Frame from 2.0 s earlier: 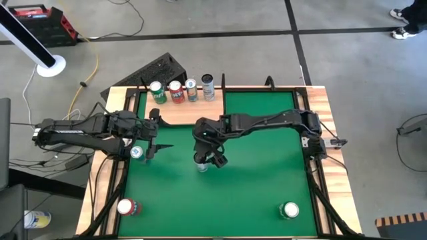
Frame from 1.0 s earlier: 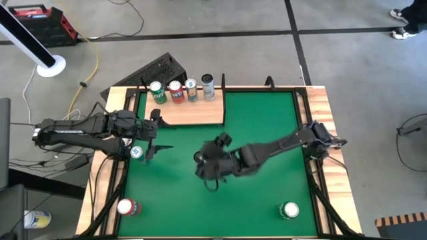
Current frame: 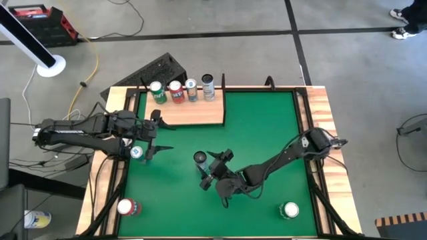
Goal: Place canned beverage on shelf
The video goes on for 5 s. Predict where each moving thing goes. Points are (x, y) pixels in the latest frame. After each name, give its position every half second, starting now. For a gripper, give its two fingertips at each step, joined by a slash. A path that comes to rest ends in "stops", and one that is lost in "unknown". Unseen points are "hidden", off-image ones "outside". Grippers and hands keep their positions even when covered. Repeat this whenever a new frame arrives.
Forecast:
tall silver can with black lid: (201, 161) (200, 161) (200, 153) (199, 143) (203, 128) (204, 117) (204, 114) (209, 103) (204, 107) (206, 103) (209, 102)
robot's left gripper: (176, 130)/(173, 147) (175, 130)/(173, 147) (175, 130)/(173, 147) (175, 129)/(173, 145) (172, 121)/(173, 138) (172, 117)/(174, 134) (168, 113)/(170, 130) (167, 115)/(169, 132) stops
robot's right gripper: (197, 164)/(207, 151) (192, 163)/(202, 150) (191, 162)/(199, 152) (193, 146)/(197, 133) (203, 124)/(204, 111) (205, 113)/(205, 101) (202, 112)/(203, 101) (206, 99)/(210, 89) (200, 103)/(204, 93) (198, 99)/(202, 90) (204, 96)/(209, 87)

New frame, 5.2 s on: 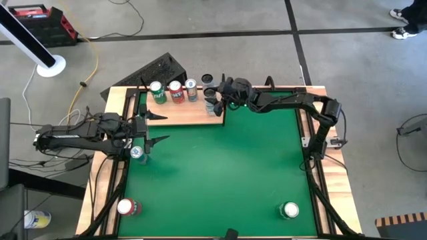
robot's left gripper: (167, 118)/(169, 135) (167, 118)/(169, 135) (167, 118)/(169, 135) (167, 118)/(169, 135) (167, 118)/(169, 135) (167, 118)/(169, 135) (167, 116)/(169, 133) (167, 116)/(169, 133) (167, 116)/(169, 133) (169, 121)/(169, 138) (158, 118)/(161, 132)
robot's right gripper: (205, 97)/(210, 89) (204, 101)/(209, 91) (204, 102)/(208, 91) (204, 102)/(208, 91) (204, 100)/(209, 89) (213, 104)/(216, 94) (217, 98)/(217, 98) (215, 99)/(215, 99) (219, 105)/(219, 105) (245, 172)/(245, 172) (266, 212)/(267, 211)

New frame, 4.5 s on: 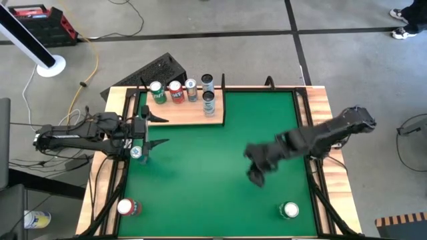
slim teal and silver can: (139, 155) (139, 155) (139, 155) (139, 155) (139, 155) (139, 155) (140, 155) (140, 155) (154, 152) (171, 134) (180, 118)
robot's left gripper: (169, 121)/(169, 138) (158, 118)/(161, 132) (135, 130)/(141, 143) (137, 145)/(142, 157) (137, 145)/(142, 158) (136, 148)/(140, 161) (139, 146)/(143, 159) (139, 149)/(142, 158) (149, 144)/(151, 154) (167, 125)/(169, 136) (178, 106)/(180, 116)
robot's right gripper: (245, 172)/(245, 172) (266, 212)/(267, 211) (265, 210)/(265, 210) (266, 210)/(266, 210) (266, 209)/(266, 208) (265, 209)/(265, 208) (265, 209)/(266, 208) (266, 209)/(266, 209) (259, 198)/(259, 197) (234, 183)/(234, 183) (230, 157)/(230, 156)

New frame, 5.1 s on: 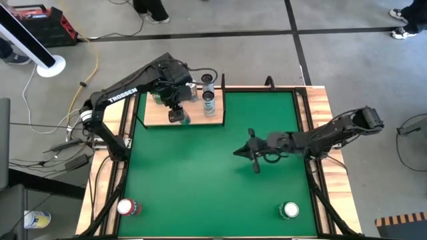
slim teal and silver can: (182, 115) (185, 110) (189, 111) (188, 111) (189, 111) (191, 110) stops
robot's left gripper: (179, 105)/(181, 114) (181, 99)/(183, 108) (187, 101)/(188, 110) (185, 100)/(187, 109) (186, 101)/(187, 110) (188, 100)/(189, 109) (188, 99)/(190, 109) (189, 96)/(191, 108) (188, 94)/(191, 107) (188, 93)/(194, 105) (188, 94)/(194, 105)
robot's right gripper: (233, 154)/(233, 154) (242, 139)/(242, 138) (242, 130)/(242, 130) (243, 128)/(243, 128) (243, 129)/(243, 129) (243, 130)/(243, 130) stops

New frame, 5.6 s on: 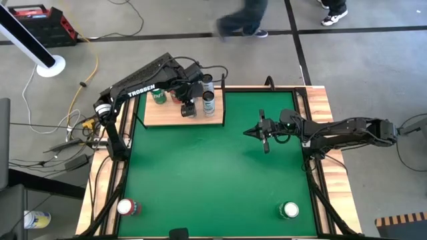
robot's left gripper: (191, 98)/(192, 108) (193, 100)/(192, 109) (194, 100)/(192, 109) (193, 97)/(192, 109) (195, 91)/(193, 104) (194, 93)/(194, 106) (185, 98)/(188, 112) (175, 119)/(176, 135) (160, 146)/(158, 161) (145, 183)/(138, 200) (126, 197)/(122, 214)
robot's right gripper: (243, 133)/(243, 132) (243, 133)/(243, 132) (243, 133)/(243, 132) (243, 133)/(243, 133) (243, 133)/(243, 133) (243, 133)/(243, 133) (242, 133)/(242, 132) (235, 153)/(235, 152) (222, 172)/(222, 172) (204, 167)/(204, 166) (200, 166)/(200, 165)

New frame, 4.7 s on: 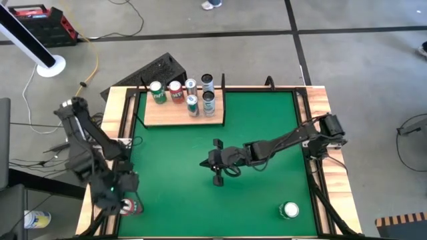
red soda can: (129, 207) (129, 207) (129, 207) (129, 207) (130, 207) (139, 192) (155, 156) (170, 120) (175, 112) (177, 110) (178, 110)
robot's left gripper: (134, 190)/(129, 206) (126, 198)/(122, 215) (130, 198)/(126, 216) (131, 199)/(125, 216) (130, 200)/(125, 217) (138, 185)/(135, 199) (165, 135)/(163, 148) (174, 106)/(173, 116) (177, 104)/(173, 114) (181, 102)/(176, 113) (181, 100)/(176, 112)
robot's right gripper: (200, 165)/(200, 165) (199, 166)/(199, 166) (199, 167)/(199, 167) (199, 167)/(199, 167) (199, 167)/(199, 167) (204, 171)/(204, 171) (224, 156)/(224, 155) (232, 151)/(232, 150) (234, 149)/(234, 149) (237, 151)/(237, 150) (237, 151)/(237, 150)

